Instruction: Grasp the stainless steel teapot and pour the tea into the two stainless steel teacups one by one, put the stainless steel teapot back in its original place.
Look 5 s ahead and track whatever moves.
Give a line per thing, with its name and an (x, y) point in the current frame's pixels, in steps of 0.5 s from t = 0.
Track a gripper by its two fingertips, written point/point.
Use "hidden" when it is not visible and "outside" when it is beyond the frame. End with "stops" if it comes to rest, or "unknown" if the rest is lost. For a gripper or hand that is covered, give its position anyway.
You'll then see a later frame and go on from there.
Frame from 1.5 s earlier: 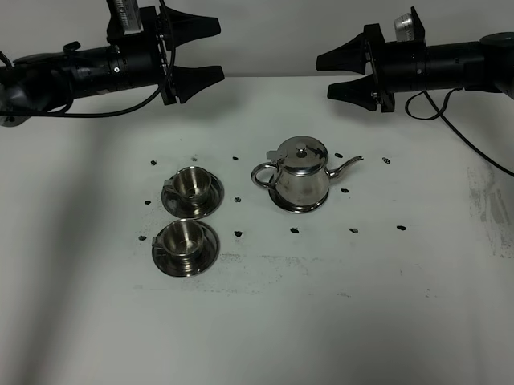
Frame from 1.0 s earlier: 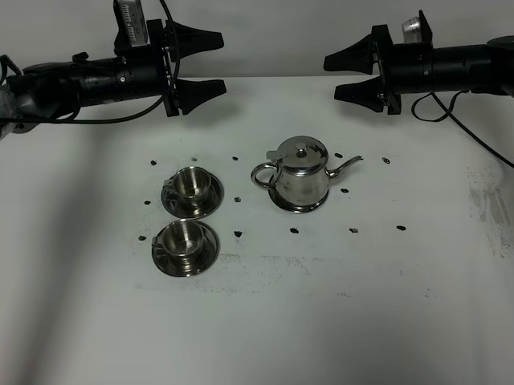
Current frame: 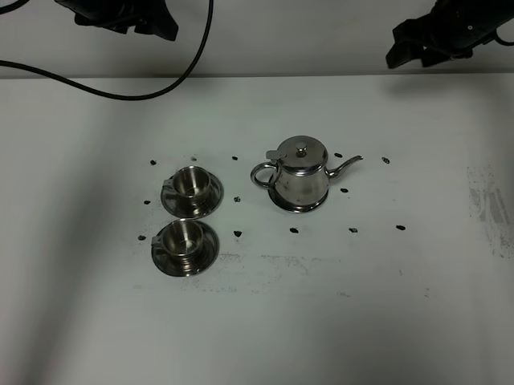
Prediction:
right gripper: (390, 62)/(425, 63) (373, 84)/(391, 87) (357, 106)/(357, 112) (341, 128)/(323, 136) (292, 159)/(274, 164) (254, 184)/(239, 189) (244, 201)/(237, 207) (235, 184)/(223, 191) (249, 172)/(235, 179) (255, 167)/(239, 175) (251, 167)/(235, 175)

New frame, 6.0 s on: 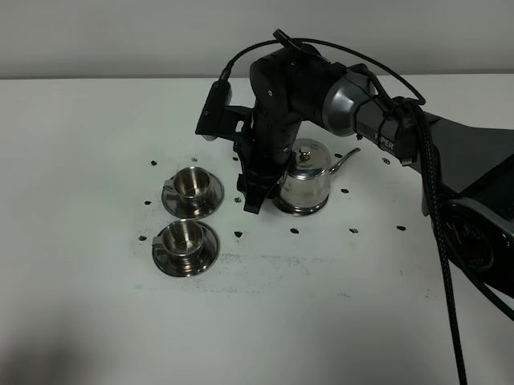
round steel teapot coaster: (299, 192) (300, 194) (300, 196) (301, 198) hidden hidden hidden (304, 198) stops
right gripper: (276, 187)/(266, 197) (268, 204)/(257, 215) (259, 221)/(249, 232) (251, 238)/(240, 250) (248, 239)/(243, 252) (249, 237)/(248, 251) (267, 237)/(265, 251) (288, 241)/(284, 254) (296, 237)/(292, 250) (321, 209)/(312, 222) (341, 186)/(323, 200)

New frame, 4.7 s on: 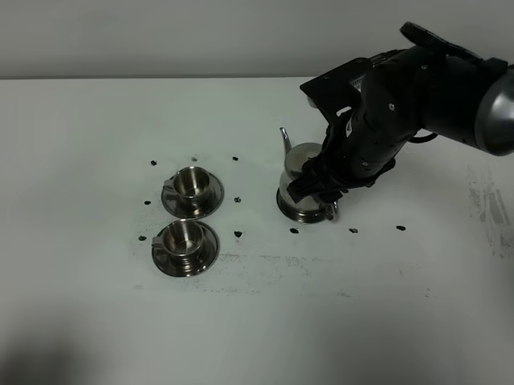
stainless steel teapot: (308, 179) (308, 179) (308, 179) (308, 179) (308, 178) (305, 174) (303, 173) (300, 155) (274, 144) (252, 143) (238, 143)
right gripper: (341, 188)/(327, 201) (342, 184)/(320, 200) (341, 187)/(319, 202) (341, 191)/(320, 204) (336, 194)/(322, 204) (331, 194)/(325, 200) (330, 194)/(326, 198) (329, 179)/(325, 183) (310, 161)/(307, 166) (289, 151)/(287, 155) (274, 142)/(273, 147)

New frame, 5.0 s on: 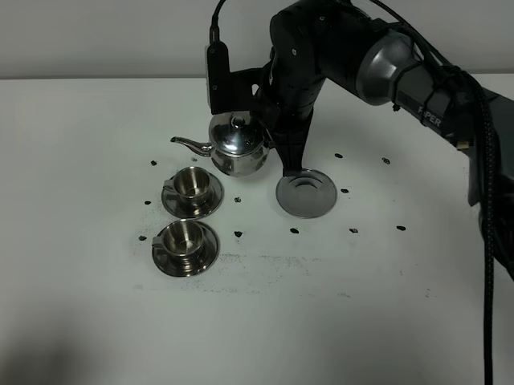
stainless steel teapot: (238, 143) (244, 145) (249, 140) (248, 149) (249, 145) (244, 147) (244, 142) (242, 137) (238, 135) stops
right gripper: (274, 143)/(272, 148) (278, 137)/(277, 142) (280, 132)/(279, 136) (280, 137)/(279, 142) (279, 132)/(278, 136) (273, 131)/(272, 135) (272, 125)/(271, 130) (270, 121)/(269, 125) (265, 118)/(264, 123) (262, 117)/(261, 121) (260, 116)/(259, 121)

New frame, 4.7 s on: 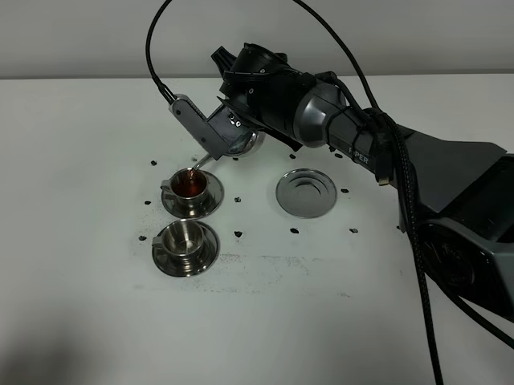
stainless steel teapot: (235, 134) (235, 133) (233, 135) (236, 135) (231, 124) (235, 115) (248, 124) (246, 148) (247, 139) (248, 138) (246, 191)
right gripper: (261, 116)/(260, 121) (260, 116)/(259, 121) (258, 117)/(258, 122) (265, 121)/(264, 126) (265, 123)/(264, 128) (269, 129)/(266, 134) (277, 146)/(273, 150) (274, 167)/(270, 171) (275, 158)/(271, 162) (284, 159)/(280, 163) (287, 195)/(285, 200)

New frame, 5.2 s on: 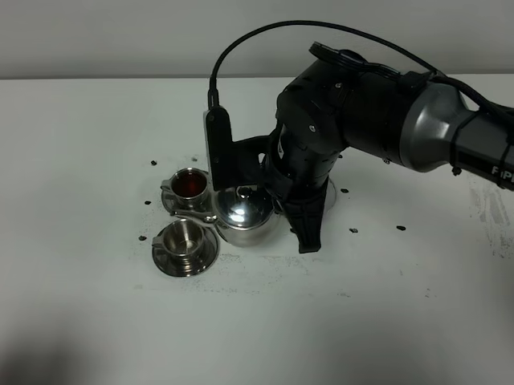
stainless steel teapot: (245, 211) (253, 201) (250, 201) (246, 202) (245, 197) (243, 195) (241, 193) (239, 190) (238, 189) stops
right gripper: (288, 208)/(286, 213) (291, 192)/(290, 198) (286, 189)/(285, 195) (281, 187)/(280, 193) (278, 181)/(277, 186) (274, 177)/(273, 182) (270, 174)/(269, 180) (266, 171)/(265, 177) (264, 169)/(264, 175) (263, 168)/(262, 173) (261, 166)/(260, 172)

